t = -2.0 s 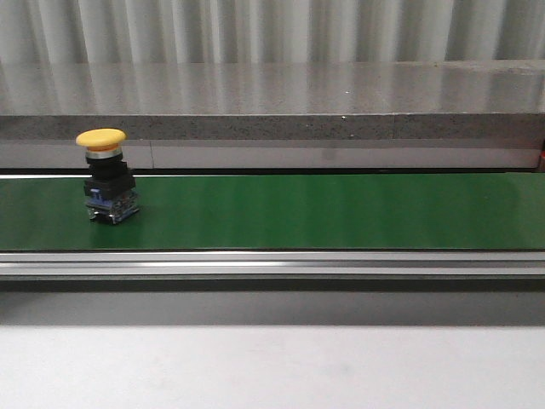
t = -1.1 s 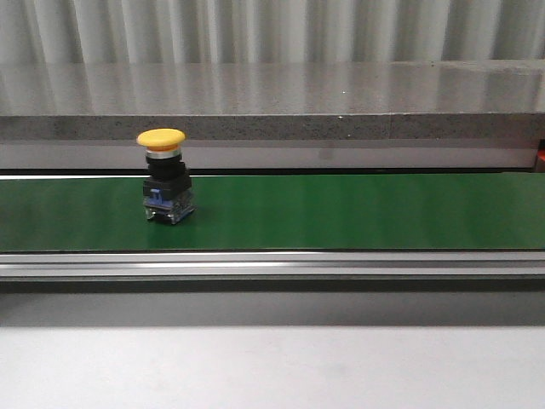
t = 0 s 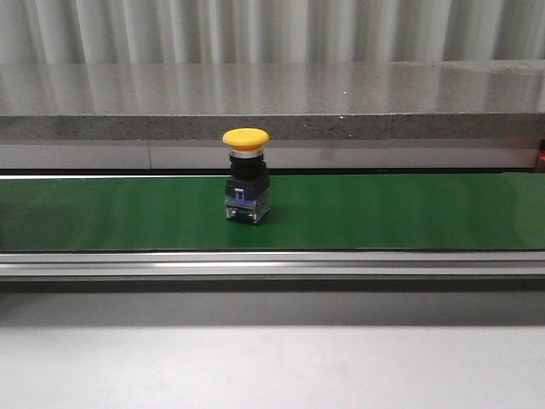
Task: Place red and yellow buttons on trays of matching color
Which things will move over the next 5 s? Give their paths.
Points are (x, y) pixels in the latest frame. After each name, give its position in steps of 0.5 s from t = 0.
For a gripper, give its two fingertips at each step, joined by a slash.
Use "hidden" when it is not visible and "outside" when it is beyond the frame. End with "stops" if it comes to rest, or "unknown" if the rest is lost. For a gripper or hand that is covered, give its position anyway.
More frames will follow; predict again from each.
yellow mushroom push button: (247, 176) (282, 175) (317, 175) (353, 174) (389, 174) (423, 172) hidden hidden hidden hidden hidden
red mushroom push button: hidden (2, 173) (26, 172) (58, 172) (91, 171) (124, 171) (157, 171) (190, 170) (222, 170) (255, 170) (288, 170)
robot's right gripper: outside outside outside outside (423, 68)/(479, 78) (394, 161)/(433, 165) (411, 121)/(445, 125) outside outside stops

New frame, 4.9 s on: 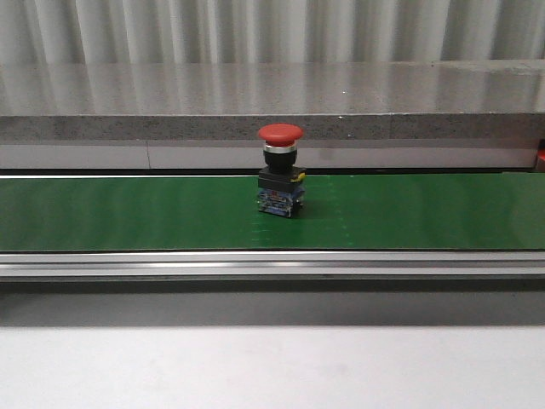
red mushroom push button: (281, 170) (314, 170) (348, 169) (384, 169) (420, 168) (456, 168) (492, 167) (511, 160) hidden hidden hidden
robot's right gripper: outside outside outside outside outside outside (480, 119)/(534, 120) (485, 152)/(516, 152) outside outside outside

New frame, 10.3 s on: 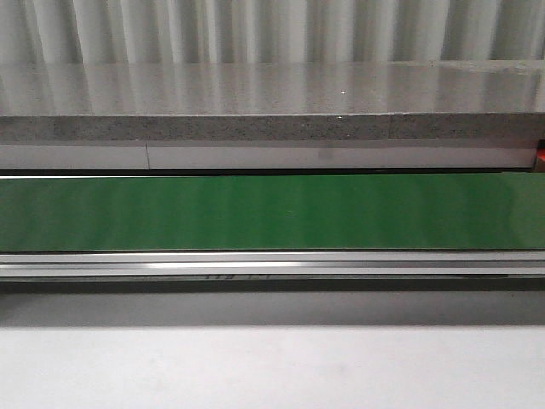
red mushroom push button: hidden hidden hidden hidden hidden hidden hidden hidden hidden (1, 178) (24, 177)

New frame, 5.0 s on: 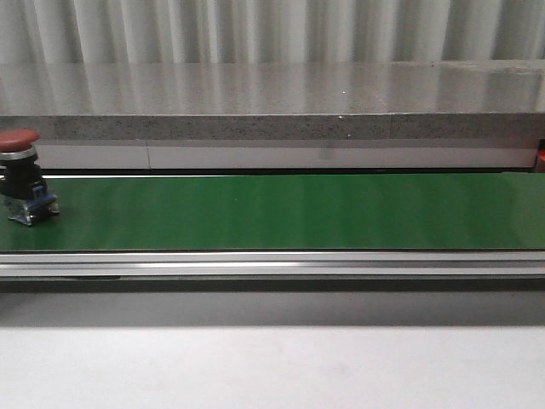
red mushroom push button: (24, 177) (58, 176) (95, 176) (130, 176) (165, 176) (204, 176) (240, 175) (273, 175) (307, 174) (343, 174) (380, 174)
yellow mushroom push button: hidden hidden hidden hidden hidden hidden hidden hidden (2, 187) (18, 187) (49, 186)
robot's right gripper: outside outside outside outside outside outside outside outside outside (481, 18)/(534, 23) (407, 136)/(464, 130)

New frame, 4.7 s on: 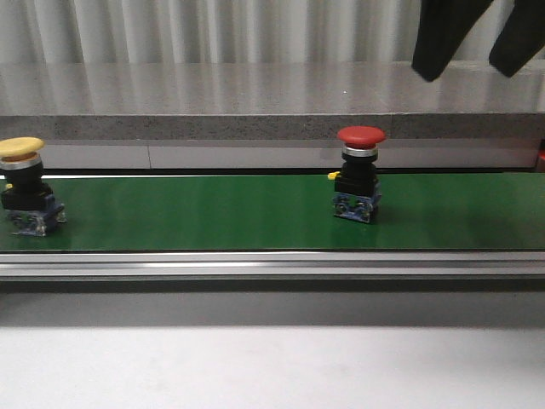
red mushroom push button: (358, 174) (394, 174) (461, 120) hidden hidden hidden hidden hidden hidden hidden hidden
yellow mushroom push button: (29, 187) (63, 186) (101, 186) (139, 185) (176, 185) (213, 185) (250, 184) (286, 184) (323, 184) (360, 183) (398, 183)
robot's right gripper: (432, 60)/(494, 61) (386, 151)/(440, 145) (397, 123)/(431, 123) outside outside outside outside outside outside outside outside

